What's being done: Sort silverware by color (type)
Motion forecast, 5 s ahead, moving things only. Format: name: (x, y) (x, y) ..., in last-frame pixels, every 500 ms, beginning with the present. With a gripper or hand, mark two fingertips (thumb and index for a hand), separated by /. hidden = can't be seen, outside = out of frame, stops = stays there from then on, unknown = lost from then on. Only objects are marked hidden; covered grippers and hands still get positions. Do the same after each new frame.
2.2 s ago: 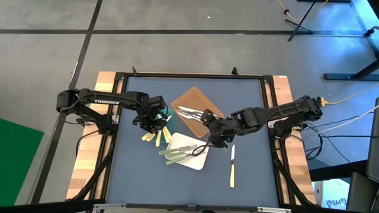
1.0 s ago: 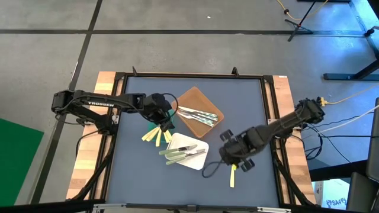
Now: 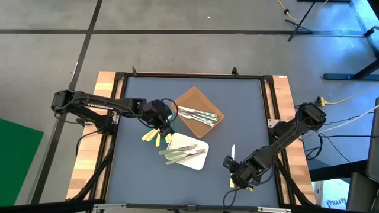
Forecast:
yellow-handled knife: (232, 167) (232, 167) (233, 167) (235, 167) (234, 167) (229, 164) (224, 160) (215, 147) (205, 130) (197, 117) (194, 112)
robot's left gripper: (172, 130)/(174, 132) (172, 130)/(174, 133) (172, 130)/(174, 133) (172, 130)/(174, 133) (172, 130)/(174, 133) (172, 130)/(174, 133) (172, 130)/(174, 133) (173, 130)/(174, 133) (179, 130)/(180, 133) (183, 130)/(184, 133) (184, 130)/(185, 132)
robot's right gripper: (237, 176)/(232, 173) (235, 177)/(229, 174) (234, 175)/(231, 174) (233, 175)/(232, 174) (233, 175)/(231, 174) (228, 174)/(226, 173) (221, 169)/(220, 168) (214, 161)/(212, 160) (202, 138)/(201, 137) (192, 126)/(191, 125) (189, 120)/(188, 120)

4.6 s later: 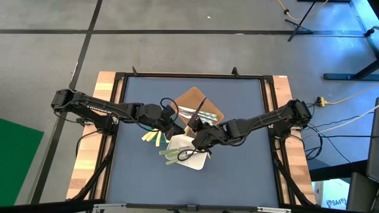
yellow-handled knife: (195, 115) (194, 112) (194, 112) (194, 112) (194, 112) (196, 112) (196, 113) (196, 113) (191, 111) (186, 110) (179, 110)
robot's left gripper: (184, 130)/(185, 132) (184, 130)/(185, 132) (185, 126)/(186, 129) (185, 126)/(186, 128) (185, 127)/(186, 128) (185, 127)/(185, 128) (185, 127)/(186, 128) (185, 127)/(186, 128) (185, 125)/(186, 126) (184, 120)/(185, 120) (170, 121)/(171, 122)
robot's right gripper: (190, 125)/(190, 124) (189, 120)/(188, 119) (188, 121)/(188, 121) (188, 121)/(188, 121) (188, 121)/(188, 121) (188, 121)/(188, 121) (188, 121)/(188, 121) (188, 125)/(186, 123) (189, 127)/(184, 123) (191, 127)/(188, 122) (209, 117)/(207, 112)

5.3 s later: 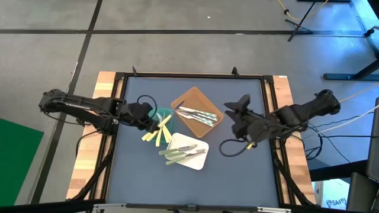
yellow-handled knife: (169, 117) (155, 133) (149, 131) (150, 128) (153, 128) stops
robot's left gripper: (160, 128)/(160, 128) (146, 141)/(147, 142) (140, 141)/(142, 141) (144, 136)/(146, 136) (146, 135)/(148, 136) (145, 136)/(149, 136) (145, 135)/(149, 136) (143, 129)/(146, 130) (148, 113)/(149, 116) (151, 106)/(151, 111) (139, 103)/(139, 108)
robot's right gripper: (224, 112)/(223, 105) (239, 108)/(240, 99) (245, 107)/(246, 98) (245, 111)/(245, 103) (245, 112)/(245, 103) (245, 118)/(245, 109) (245, 118)/(245, 109) (245, 118)/(244, 109) (245, 120)/(244, 111) (239, 123)/(239, 114) (239, 124)/(239, 115)

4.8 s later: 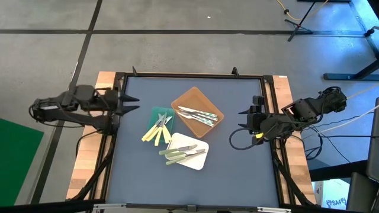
robot's left gripper: (141, 101)/(141, 107) (140, 107)/(140, 113) (140, 111)/(139, 116) (144, 113)/(144, 118) (149, 116)/(149, 121) stops
robot's right gripper: (239, 124)/(239, 115) (239, 124)/(239, 115) (239, 124)/(239, 115) (247, 122)/(247, 113) (251, 121)/(251, 112) (258, 123)/(256, 114) (251, 129)/(249, 120) (242, 130)/(242, 121) (237, 126)/(237, 118) (238, 122)/(238, 114) (241, 125)/(241, 117)

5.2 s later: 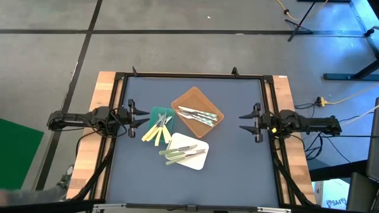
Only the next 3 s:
passerby's hand: outside outside outside (50, 49)/(54, 50) (67, 19)/(75, 23) outside outside

